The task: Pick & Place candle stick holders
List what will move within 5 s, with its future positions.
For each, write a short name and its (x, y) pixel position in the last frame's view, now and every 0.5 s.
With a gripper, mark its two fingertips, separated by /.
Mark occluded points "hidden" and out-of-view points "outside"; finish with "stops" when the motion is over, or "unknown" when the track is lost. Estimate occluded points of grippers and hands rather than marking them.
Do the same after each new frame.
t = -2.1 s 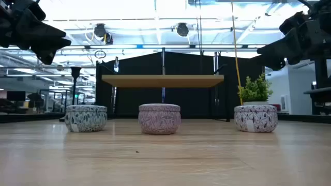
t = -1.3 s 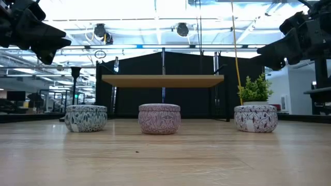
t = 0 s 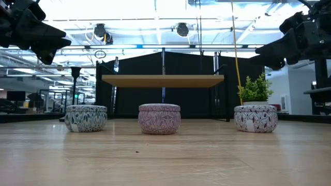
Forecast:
robot's left gripper: (71, 43)/(66, 36) (71, 43)/(66, 35) (72, 38)/(66, 30) (76, 28)/(73, 19) (77, 30)/(75, 22) (77, 31)/(75, 23) stops
robot's right gripper: (255, 53)/(249, 61) (252, 37)/(249, 58) (250, 28)/(249, 47) (250, 33)/(252, 51) (243, 2)/(240, 22) outside (219, 6)/(211, 18) (234, 34)/(220, 45) (248, 65)/(229, 74) (260, 93)/(242, 96) (259, 109)/(242, 109)

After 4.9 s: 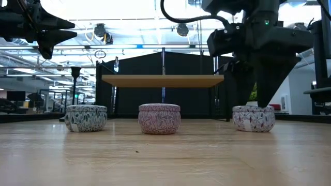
white candle tin with dark red floral pattern: (253, 119) (254, 119) (253, 119) (252, 118) (244, 110) (210, 78) (176, 46) (161, 29) (158, 22) (158, 19) (159, 18)
robot's left gripper: (77, 33)/(75, 26) (77, 33)/(75, 26) (77, 33)/(75, 26) (77, 33)/(75, 26) (77, 32)/(75, 25) (77, 29)/(74, 20) (88, 10)/(85, 1) (120, 1)/outside (140, 8)/(141, 2) (144, 15)/outside (146, 21)/(144, 7)
robot's right gripper: (259, 109)/(242, 109) (265, 119)/(246, 119) (256, 129)/(241, 126) (254, 129)/(241, 126) (244, 118)/(234, 118) (205, 80)/(201, 85) (166, 45)/(169, 52) (151, 26)/(155, 39) (151, 20)/(154, 35) (151, 16)/(153, 32) (152, 12)/(153, 30)

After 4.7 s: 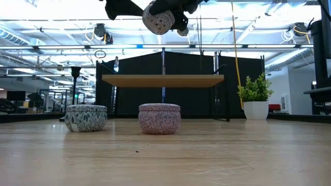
white candle tin with dark red floral pattern: (158, 18) (159, 18) (159, 15) (158, 9) (159, 9) (155, 7) (155, 5) (154, 6) (150, 8) (146, 10) (140, 19)
robot's left gripper: (145, 14)/outside (147, 19)/(144, 9) (147, 12)/(141, 14) (156, 12)/(152, 21) (154, 4)/(148, 15) outside/(152, 6) outside/(153, 5) outside/(154, 5) (151, 2)/(148, 10) (147, 4)/(144, 13) (139, 8)/(138, 18)
robot's right gripper: (151, 15)/(153, 32) (153, 13)/(153, 31) (153, 6)/(152, 29) outside/(152, 25) outside/(152, 23) outside/(148, 23) outside/(148, 22) outside/(148, 22) outside/(149, 25) outside/(149, 26) outside/(154, 23)

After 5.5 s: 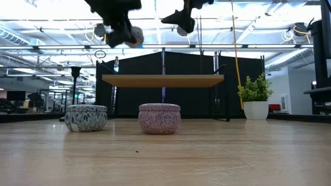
white candle tin with dark red floral pattern: (133, 37) (131, 55) (129, 65) (126, 75) stops
robot's left gripper: (134, 33)/(136, 42) (133, 51)/(135, 58) (129, 62)/(129, 69) (127, 65)/(127, 73) (125, 54)/(125, 62) (130, 11)/(132, 12) (117, 3)/(117, 1) (113, 32)/(113, 32) (110, 61)/(109, 57) (103, 70)/(99, 55) (101, 78)/(95, 71)
robot's right gripper: outside/(163, 22) outside/(166, 25) outside/(166, 26) outside/(166, 26) outside/(166, 26) (173, 7)/(172, 32) (181, 25)/(180, 31) (207, 14)/(207, 14) (234, 16)/(234, 16) (240, 16)/(240, 16) (240, 16)/(240, 16)

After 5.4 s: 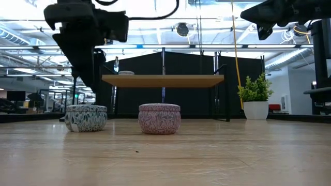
white candle tin with blue-green floral pattern: (86, 118) (86, 118) (85, 118) (86, 117) (89, 114) (91, 102) (116, 49) (126, 34) (124, 43) (122, 51) (121, 59)
robot's left gripper: (99, 93)/(93, 87) (102, 93)/(99, 84) (94, 120)/(90, 121) (87, 130)/(82, 133) (88, 129)/(83, 131) (92, 112)/(87, 111) (117, 57)/(113, 50) (129, 35)/(133, 32) (122, 49)/(128, 47) (118, 62)/(124, 62) (116, 72)/(122, 72)

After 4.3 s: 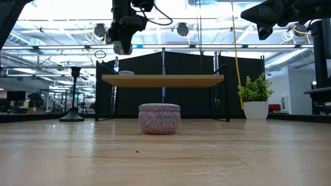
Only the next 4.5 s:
white candle tin with blue-green floral pattern: (123, 48) (121, 56) (120, 64) (119, 71) stops
robot's left gripper: (119, 55)/(124, 54) (117, 68)/(122, 68) (117, 73)/(123, 73) (117, 73)/(123, 73) (114, 64)/(121, 64) (121, 23)/(128, 8) (132, 11)/outside (134, 34)/(122, 8) (161, 59)/(158, 35) (167, 78)/(171, 63)

